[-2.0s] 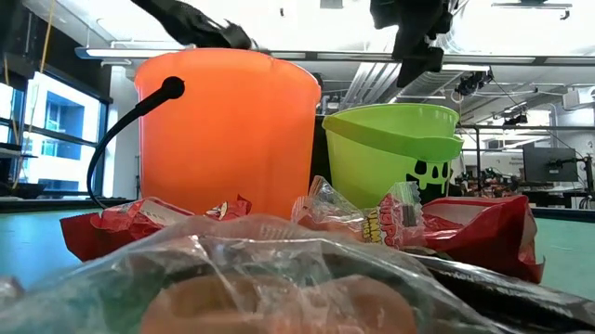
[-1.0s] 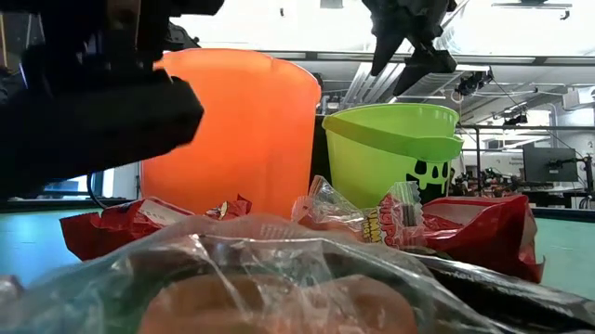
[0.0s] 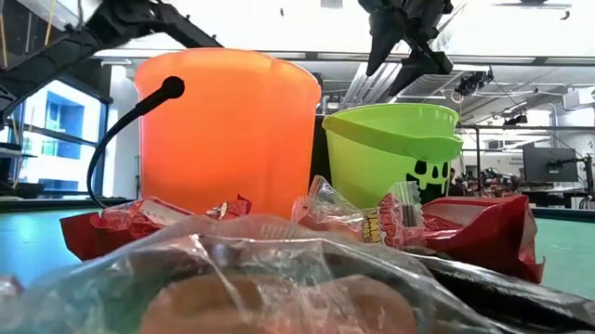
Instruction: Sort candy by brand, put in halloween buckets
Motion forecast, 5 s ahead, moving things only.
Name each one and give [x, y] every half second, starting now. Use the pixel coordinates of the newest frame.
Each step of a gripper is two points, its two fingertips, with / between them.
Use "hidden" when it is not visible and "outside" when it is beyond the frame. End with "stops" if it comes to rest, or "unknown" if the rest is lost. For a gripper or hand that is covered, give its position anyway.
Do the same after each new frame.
orange gummy candy in clear printed wrapper: [358, 218] [358, 218] [358, 218] [358, 218] [358, 218] [358, 218] [358, 218] [362, 223] [377, 110] [408, 36] [403, 82]
peach gummy candy in clear bag: [260, 292] [260, 292] [260, 292] [260, 292] [260, 292] [260, 292] [260, 292] [258, 292] [248, 292] [242, 292] [242, 292]
red candy bar packet: [474, 236] [474, 236] [474, 236] [474, 236] [474, 236] [474, 236] [474, 236] [483, 235] [489, 235] stops
robot's left gripper: [304, 150]/[304, 150] [301, 54]/[301, 54] [396, 6]/[396, 6] [396, 76]/[403, 64] outside outside outside outside outside outside outside
robot's right gripper: [369, 76]/[389, 95] [395, 83]/[410, 95] [456, 27]/[466, 45] [445, 23]/[458, 41] outside/[453, 13] outside [445, 111]/[431, 158] [390, 279]/[398, 261] [386, 80]/[385, 83] outside [381, 93]/[381, 93]

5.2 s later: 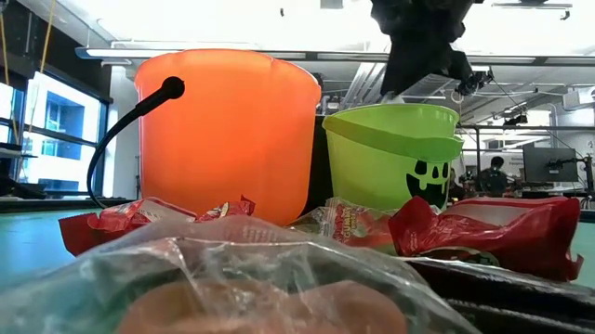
robot's left gripper: outside outside outside [248, 55]/[256, 36] [263, 126]/[268, 115] [265, 168]/[270, 159] [267, 177]/[271, 166] [269, 190]/[276, 181] [277, 189]/[282, 178] [275, 190]/[281, 179] [275, 189]/[279, 181]
robot's right gripper: [384, 97]/[385, 98] [377, 21]/[392, 53] [439, 41]/[458, 60] [416, 77]/[432, 93] [396, 79]/[412, 97] [409, 102]/[431, 118] [405, 122]/[429, 135] [397, 128]/[421, 142] [384, 118]/[406, 134] [379, 114]/[401, 131] [377, 112]/[398, 129]

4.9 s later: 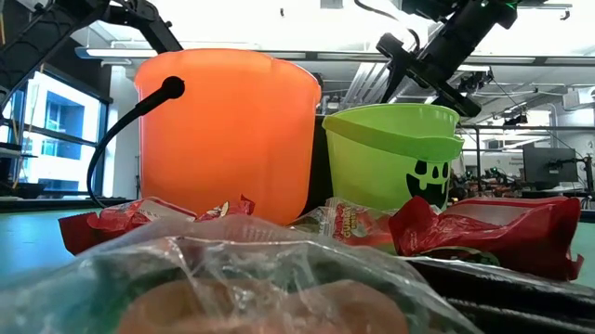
orange gummy candy in clear wrapper: hidden hidden hidden hidden hidden [320, 49] [377, 38] hidden hidden hidden hidden
robot's left gripper: [275, 188]/[279, 179] [274, 192]/[274, 188] [280, 198]/[278, 198] [266, 184]/[266, 184] [252, 106]/[252, 106] [312, 35]/[312, 35] [377, 70]/[377, 70] [356, 63]/[364, 47] outside outside outside
robot's right gripper: [377, 112]/[398, 129] [375, 110]/[396, 128] [373, 108]/[393, 126] [372, 107]/[393, 126] [374, 91]/[392, 109] [427, 66]/[438, 83] [424, 55]/[435, 74] [417, 48]/[427, 68] outside/[436, 7] [509, 113]/[457, 145] [422, 221]/[397, 224]

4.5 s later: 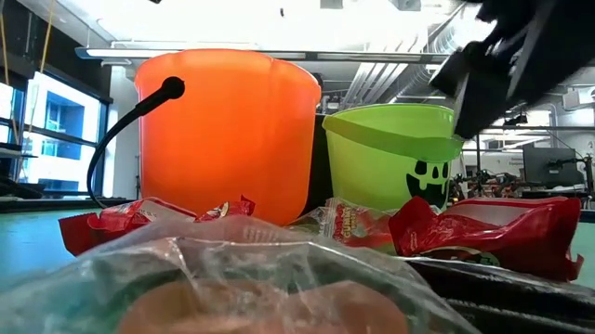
red gummy candy in clear wrapper: [363, 226] hidden hidden [394, 61] hidden hidden hidden hidden hidden hidden hidden
robot's left gripper: outside outside outside outside outside outside [243, 15]/outside [255, 24]/[262, 4] [258, 26]/[265, 7] [257, 19]/outside [251, 4]/outside
robot's right gripper: [509, 113]/[457, 145] [422, 221]/[397, 224] [429, 151]/[428, 152] [420, 41]/[420, 41] [404, 116]/[408, 123] [354, 47]/[362, 65] [365, 134]/[378, 148] [355, 193]/[371, 209] [335, 201]/[351, 218] [344, 207]/[345, 208] [377, 103]/[377, 103]

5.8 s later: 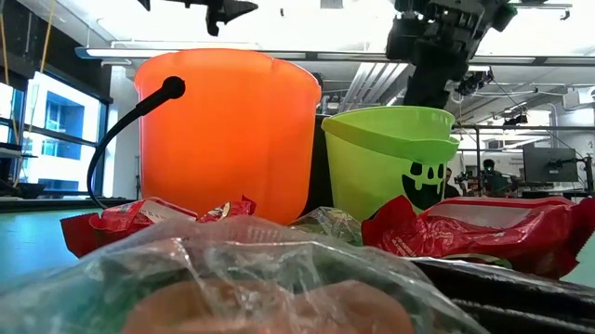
peach gummy candy in clear bag: [242, 292] [242, 292] [242, 292] [242, 292] [242, 292] [242, 292] [284, 278] [421, 63] [395, 84] hidden hidden
robot's left gripper: outside outside outside outside outside outside outside outside outside outside [250, 23]/[254, 0]
robot's right gripper: [404, 105]/[402, 117] [413, 76]/[400, 93] [408, 27]/[387, 47] outside outside/[305, 35] [428, 137]/[286, 196] outside/[334, 307] outside [394, 95]/[394, 96] [363, 51]/[381, 77] [361, 121]/[379, 134]

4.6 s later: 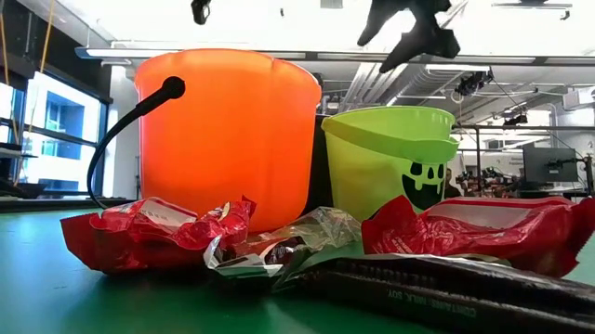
robot's left gripper: outside [254, 36]/[260, 16] [251, 85]/[264, 73] [239, 92]/[252, 82] [234, 99]/[247, 89] [233, 100]/[246, 90] [232, 101]/[246, 90] [230, 103]/[244, 93] stops
robot's right gripper: [360, 49]/[380, 73] [351, 125]/[366, 140] [316, 157]/[326, 173] [319, 169]/[322, 175] [315, 193]/[315, 193] [339, 201]/[339, 201] [354, 159]/[354, 159] [346, 182]/[347, 187] [348, 210]/[348, 208] [354, 212]/[354, 212] [359, 126]/[359, 127]

